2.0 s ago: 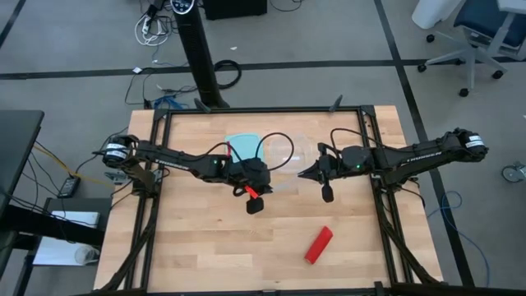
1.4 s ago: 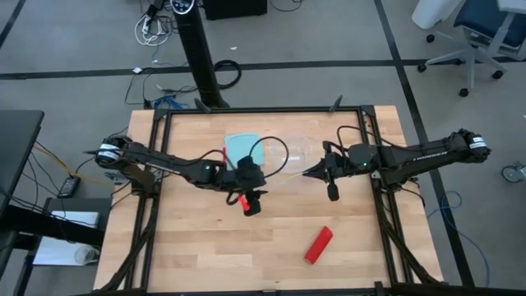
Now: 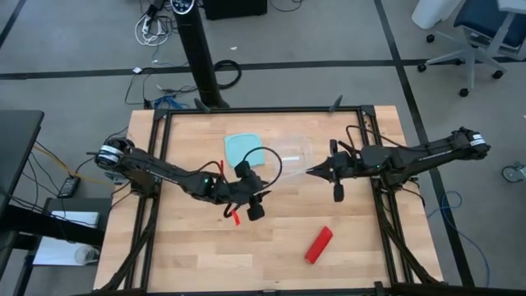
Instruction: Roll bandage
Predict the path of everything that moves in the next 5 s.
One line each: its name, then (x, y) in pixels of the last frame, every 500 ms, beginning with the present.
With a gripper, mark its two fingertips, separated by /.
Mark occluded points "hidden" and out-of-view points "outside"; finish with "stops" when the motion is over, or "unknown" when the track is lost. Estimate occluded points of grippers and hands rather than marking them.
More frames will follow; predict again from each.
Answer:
robot's left gripper: (268, 183)/(271, 190) (271, 178)/(274, 186) (274, 176)/(275, 178) (272, 178)/(272, 178) (274, 177)/(274, 177) (274, 178)/(274, 178) (274, 178)/(274, 178) (274, 178)/(274, 178) (275, 178)/(275, 178) stops
robot's right gripper: (307, 172)/(307, 172) (308, 171)/(308, 171) (307, 172)/(307, 172) (310, 175)/(310, 169) (303, 180)/(303, 174) (291, 180)/(291, 174) (292, 178)/(291, 173) (292, 177)/(292, 172) (293, 176)/(293, 172) (290, 170)/(290, 166) (291, 183)/(291, 180)

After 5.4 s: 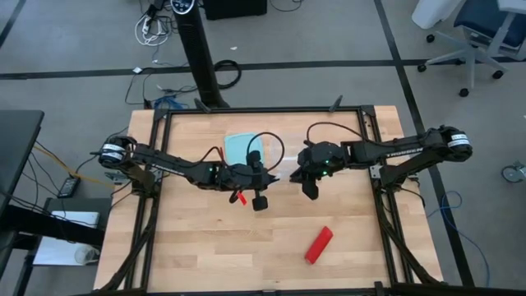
clear plastic bag: (290, 178) (291, 187) (292, 192) (291, 194) (291, 197) (290, 201) (291, 201) (292, 200) stops
robot's left gripper: (279, 179)/(279, 179) (282, 186)/(282, 186) (281, 185)/(281, 185) (283, 190)/(283, 190) stops
robot's right gripper: (290, 183)/(290, 180) (290, 187)/(290, 183) (289, 199)/(289, 196) (289, 203)/(287, 199) (289, 206)/(285, 199) (292, 212)/(285, 202) (297, 213)/(290, 202) (299, 209)/(293, 197) (301, 208)/(295, 197) (311, 225)/(304, 214) (327, 248)/(319, 237)

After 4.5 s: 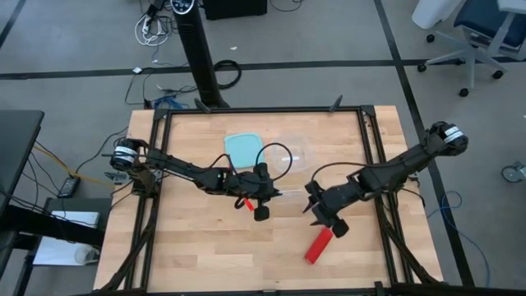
red bandage roll: (319, 245) (319, 245) (319, 245) (320, 245) (322, 244) (317, 230) (306, 194) (297, 189) (293, 190) (298, 187) (307, 181)
robot's right gripper: (311, 225)/(304, 214) (327, 248)/(319, 237) (326, 253)/(319, 242) (324, 250)/(317, 240) (326, 249)/(320, 241) (324, 242)/(320, 235) (304, 192)/(305, 185) (292, 192)/(293, 184) (289, 194)/(289, 187) (292, 189)/(293, 182) (301, 192)/(302, 185)

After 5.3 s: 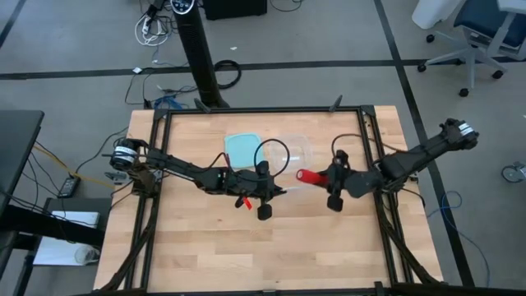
red bandage roll: (313, 178) (313, 203) (313, 209) (316, 211) (319, 211) stops
robot's left gripper: (286, 192)/(286, 192) (285, 192)/(285, 192) (284, 190)/(284, 190) (284, 190)/(284, 190) (284, 190)/(284, 190) (284, 191)/(284, 191) (284, 190)/(284, 190) (282, 188)/(282, 188) (284, 187)/(284, 187) (290, 180)/(290, 180) (292, 184)/(292, 184)
robot's right gripper: (314, 183)/(315, 176) (312, 208)/(310, 201) (312, 212)/(311, 206) (317, 215)/(316, 208) (320, 216)/(318, 206) (322, 214)/(320, 202) (313, 203)/(312, 190) (299, 196)/(298, 183) (298, 197)/(296, 184) (297, 199)/(297, 186) (297, 204)/(290, 195)

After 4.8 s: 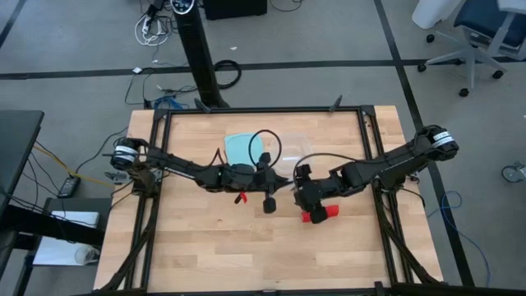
clear plastic bag: (297, 190) (297, 194) (296, 197) (293, 200) (289, 205) stops
robot's left gripper: (293, 181)/(293, 181) (293, 185)/(293, 185) (292, 190)/(292, 190) (288, 192)/(288, 192) stops
robot's right gripper: (295, 203)/(291, 191) (296, 204)/(287, 197) (290, 200)/(283, 195) (293, 200)/(285, 194) (295, 199)/(288, 193) (293, 199)/(287, 193) (294, 202)/(289, 195) (296, 205)/(291, 197) (327, 215)/(324, 205) (326, 219)/(324, 208) (327, 220)/(324, 207)

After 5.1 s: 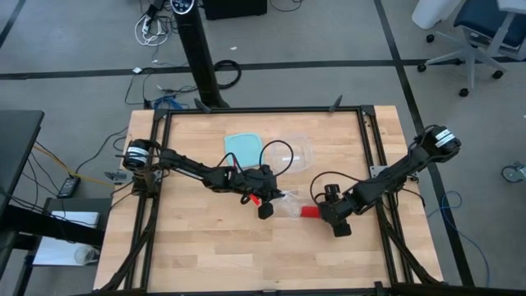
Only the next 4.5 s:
red bandage roll: (319, 213) (324, 216) (324, 207) (319, 191) (316, 190) (316, 192) (316, 195) stops
robot's right gripper: (327, 220)/(324, 208) (330, 216)/(329, 210) (333, 211)/(332, 205) (328, 193)/(327, 187) (324, 193)/(321, 187) (323, 198)/(320, 193) (326, 195)/(323, 189) (325, 197)/(321, 191) (328, 193)/(324, 188) (329, 194)/(325, 189)

